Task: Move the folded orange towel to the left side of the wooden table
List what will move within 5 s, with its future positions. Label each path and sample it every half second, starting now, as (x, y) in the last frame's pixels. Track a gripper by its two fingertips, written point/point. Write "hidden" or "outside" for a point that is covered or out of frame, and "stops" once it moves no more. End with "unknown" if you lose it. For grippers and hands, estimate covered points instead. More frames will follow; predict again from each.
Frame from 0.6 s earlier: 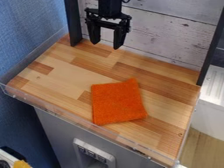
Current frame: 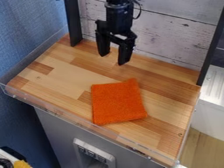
folded orange towel: (117, 102) (117, 102) (117, 102) (117, 102) (117, 102) (115, 101) (101, 98) (88, 94) (75, 90) (74, 85) (74, 82)
black robot gripper: (103, 55)/(121, 64) (107, 67)/(121, 78) (111, 79)/(120, 92) (116, 87)/(122, 96) (121, 94)/(125, 100) (122, 99)/(124, 102) (108, 94)/(110, 96) (93, 89)/(95, 91) (78, 84)/(81, 85) (81, 69)/(89, 70) (98, 48)/(117, 52)

